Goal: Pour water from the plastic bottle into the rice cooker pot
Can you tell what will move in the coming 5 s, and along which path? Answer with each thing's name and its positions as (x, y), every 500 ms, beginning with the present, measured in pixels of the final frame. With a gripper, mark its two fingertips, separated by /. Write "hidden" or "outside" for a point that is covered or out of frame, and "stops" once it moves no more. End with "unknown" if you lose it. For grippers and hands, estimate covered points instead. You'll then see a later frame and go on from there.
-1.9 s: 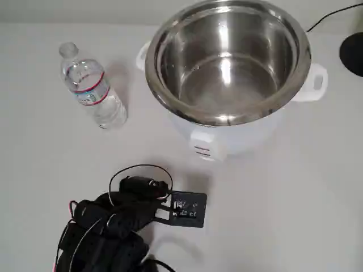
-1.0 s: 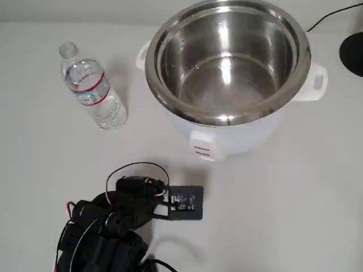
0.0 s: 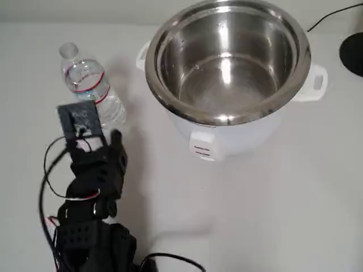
clear plastic water bottle: (95, 91) (95, 91) (99, 81) (102, 71) (105, 57) (104, 27) (121, 11) (150, 12) (156, 3) (163, 5) (164, 0)
black robot gripper: (116, 131)/(91, 137) (116, 95)/(61, 112) (119, 90)/(72, 102) (121, 84)/(84, 93) (123, 73)/(92, 77) (118, 40)/(86, 37) (122, 28)/(95, 11) (125, 28)/(111, 5) (121, 8)/(115, 0) (129, 3)/(128, 0) (125, 0)/(123, 0)

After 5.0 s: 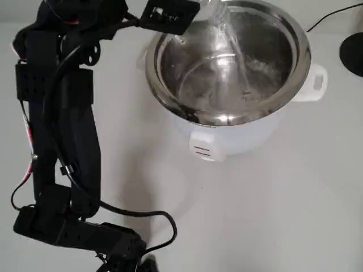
clear plastic water bottle: (164, 0) (166, 0) (169, 0) (169, 1) (174, 2) (183, 1) hidden hidden hidden (27, 29) (90, 59)
black robot gripper: (125, 0)/(123, 0) (122, 0)/(120, 0) (126, 0)/(125, 0) (128, 0)/(131, 0) (132, 0)/(136, 0) (138, 0)/(141, 0) outside outside outside (54, 41)/(18, 51) (109, 76)/(79, 84)

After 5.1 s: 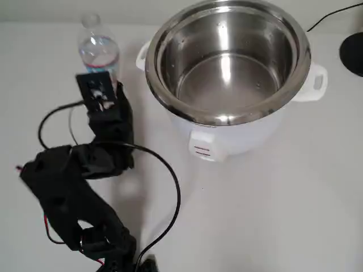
clear plastic water bottle: (102, 65) (115, 74) (114, 71) (96, 78) (109, 81) (121, 83) (151, 97) (157, 91) (158, 94) stops
black robot gripper: (120, 83)/(91, 91) (133, 87)/(105, 94) (140, 87)/(107, 97) (134, 96)/(92, 113) (133, 101)/(90, 116) (132, 105)/(88, 119) (128, 96)/(82, 112) (139, 97)/(88, 101) (150, 139)/(124, 109) (140, 184)/(135, 177) (141, 185)/(137, 179)

